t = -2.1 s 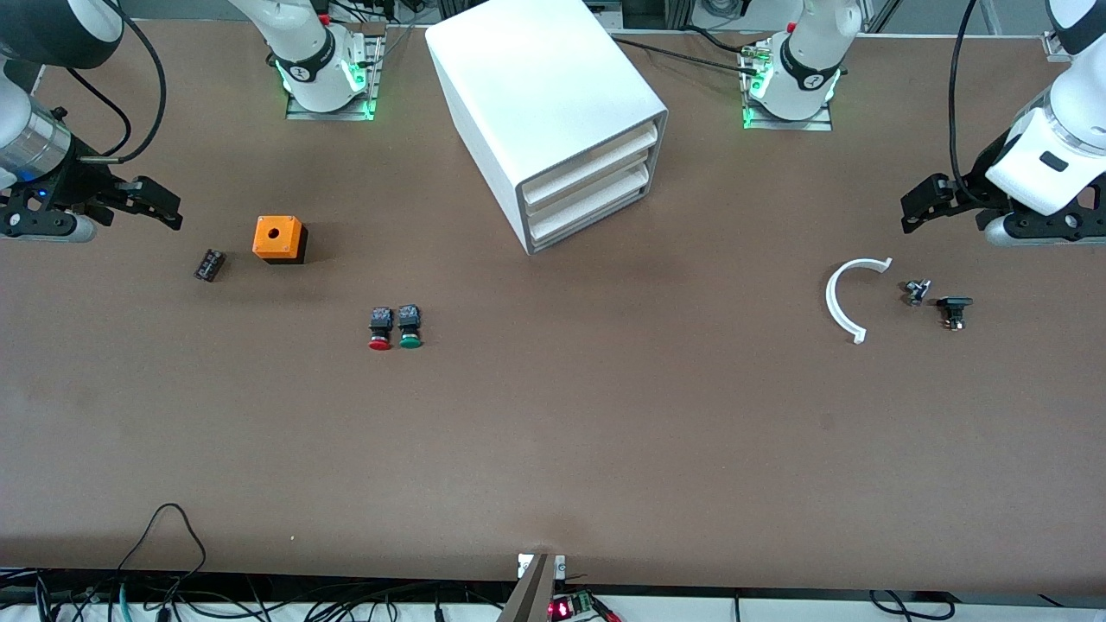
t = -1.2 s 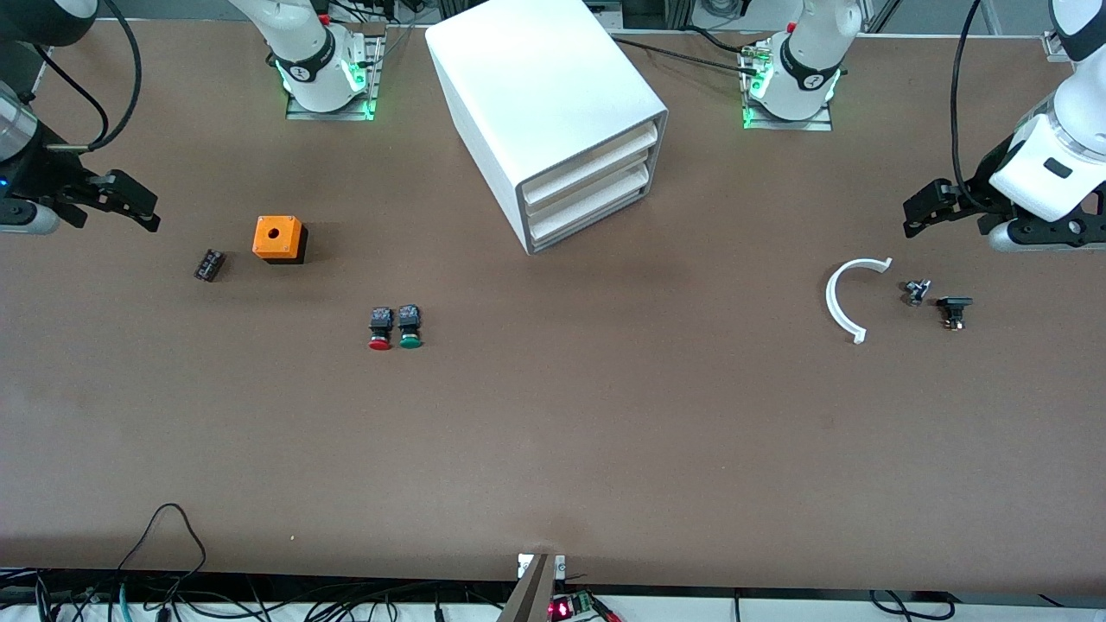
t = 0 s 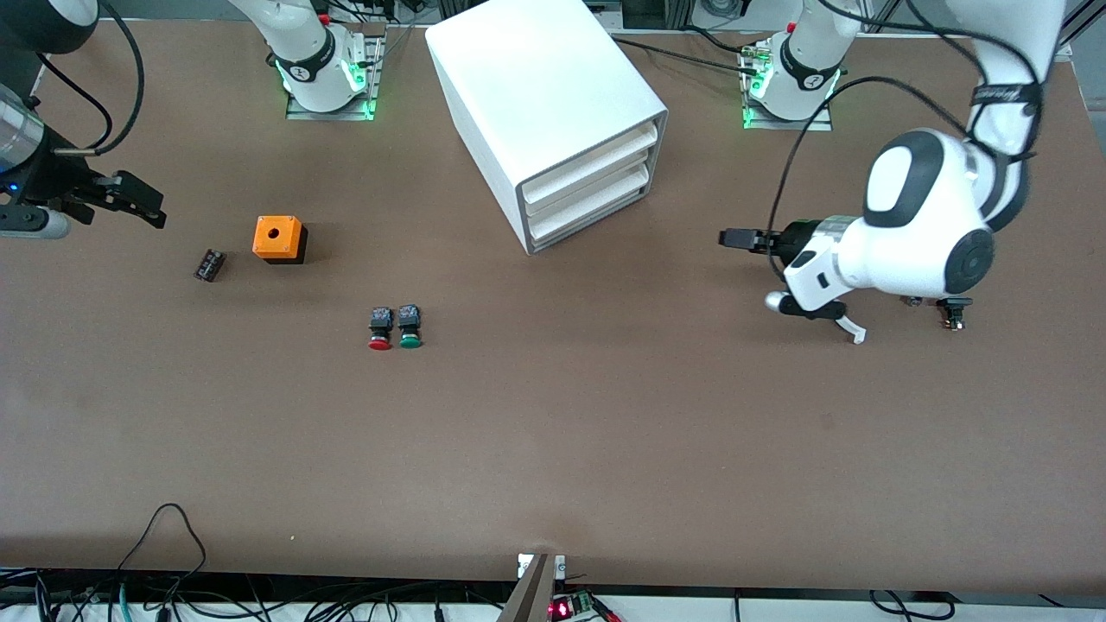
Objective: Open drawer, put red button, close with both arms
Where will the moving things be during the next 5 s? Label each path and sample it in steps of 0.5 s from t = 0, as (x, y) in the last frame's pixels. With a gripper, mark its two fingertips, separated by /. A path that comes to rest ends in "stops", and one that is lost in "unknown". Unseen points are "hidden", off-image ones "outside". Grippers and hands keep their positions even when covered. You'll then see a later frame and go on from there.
white drawer: (556, 131) (556, 131) (556, 131) (559, 136) (574, 159) (588, 182) (594, 193) (600, 203) (605, 213) stops
robot's left gripper: (724, 238)/(766, 244) (648, 200)/(677, 212) (611, 181)/(639, 192) (600, 168)/(624, 178) (603, 171)/(613, 175) (638, 226)/(648, 230) (652, 253)/(671, 259) (661, 267)/(693, 276) (735, 301)/(768, 309) (861, 265)/(912, 282) (926, 225)/(993, 243)
robot's right gripper: (93, 219)/(159, 223) (123, 238)/(185, 241) (217, 279)/(273, 274) (287, 319)/(337, 314) (334, 337)/(380, 332) (343, 335)/(388, 334) (348, 329)/(392, 328) (347, 324)/(391, 324) (347, 315)/(390, 315) (355, 313)/(383, 313) (361, 315)/(380, 315)

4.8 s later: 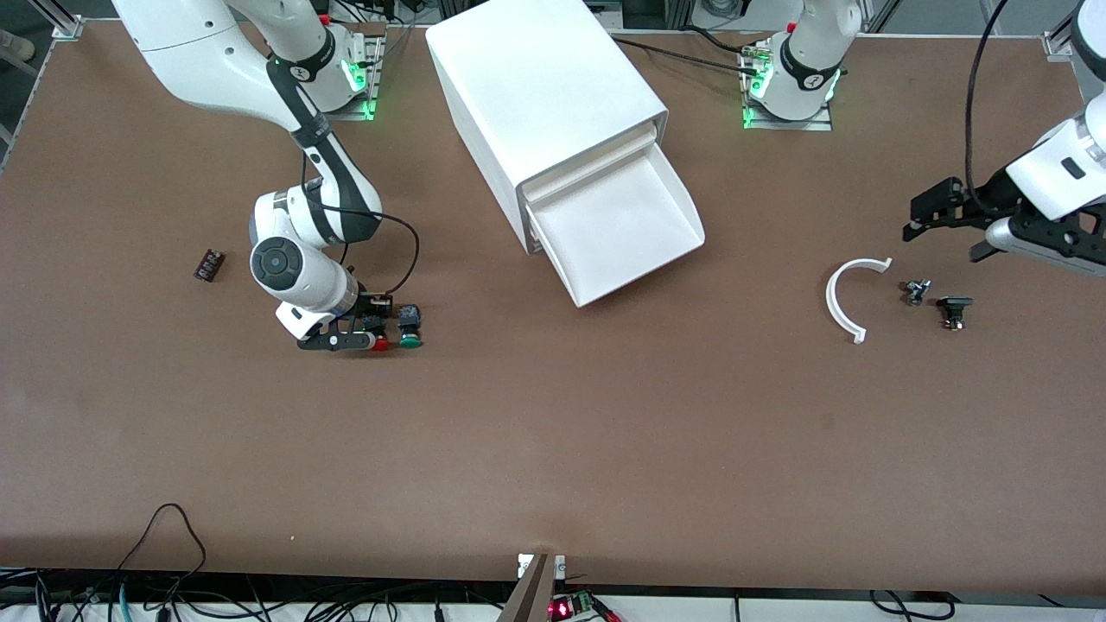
red push button: (380, 328) (378, 332) (367, 350) (361, 365) (448, 332) (534, 289) (608, 240) (618, 210) (604, 221) (601, 230) (601, 232)
robot's left gripper: (905, 237)/(967, 256) (940, 223)/(1011, 238) (945, 225)/(1019, 234) (945, 226)/(1018, 232) (944, 226)/(1017, 232) (941, 226)/(1014, 232) (941, 226)/(1015, 232) (942, 228)/(1017, 234) (944, 233)/(1018, 239) (944, 239)/(1018, 245) (887, 273)/(955, 281)
robot's right gripper: (358, 314)/(383, 313) (362, 319)/(382, 318) (354, 342)/(375, 339) (336, 365)/(357, 351) (417, 348)/(433, 326) (503, 315)/(512, 292) (592, 262)/(592, 240) (592, 239)/(587, 219) (580, 253)/(575, 234) (590, 260)/(585, 223) (568, 274)/(587, 226)

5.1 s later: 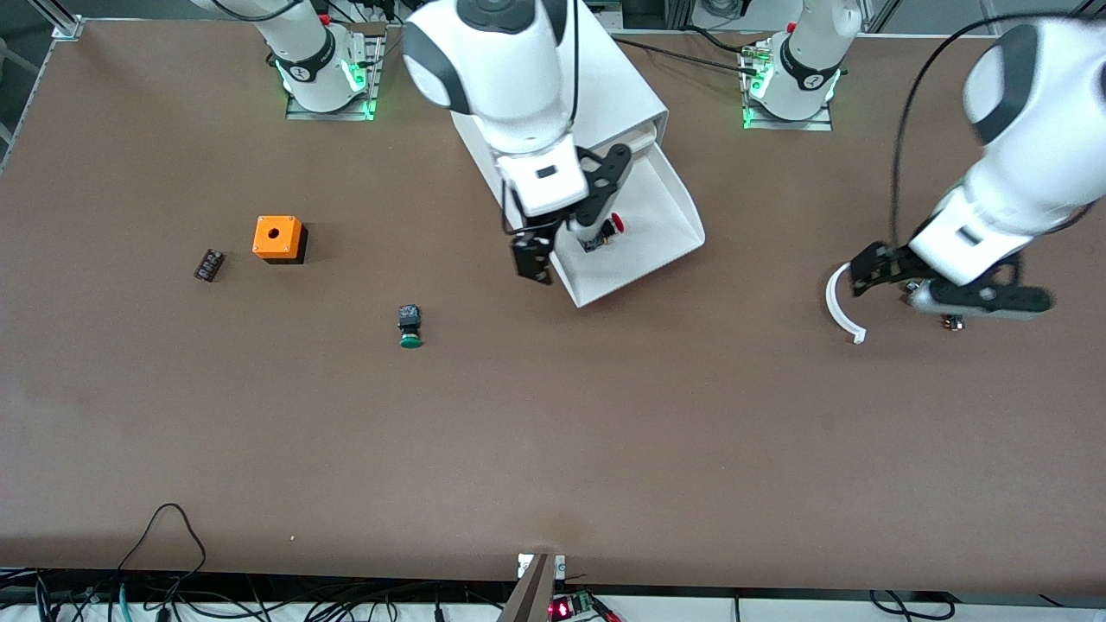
white drawer: (605, 213) (604, 211) (602, 209) (600, 206) (584, 177) (567, 149) (556, 131) stops
robot's left gripper: (856, 291)/(920, 296) (733, 327)/(782, 315) (686, 315)/(729, 300) (640, 278)/(685, 268) (612, 237)/(657, 233) (590, 206)/(635, 207) (689, 294)/(734, 280) (814, 274)/(871, 257) (899, 243)/(966, 233) (904, 239)/(974, 237) (905, 238)/(975, 237)
robot's right gripper: (543, 282)/(572, 234) (406, 320)/(465, 292) (332, 308)/(395, 312) (225, 290)/(290, 306) (174, 281)/(238, 302) (165, 278)/(228, 294) (154, 272)/(220, 278) (124, 272)/(188, 279) (133, 270)/(197, 276) (130, 246)/(191, 251) (102, 241)/(165, 248)

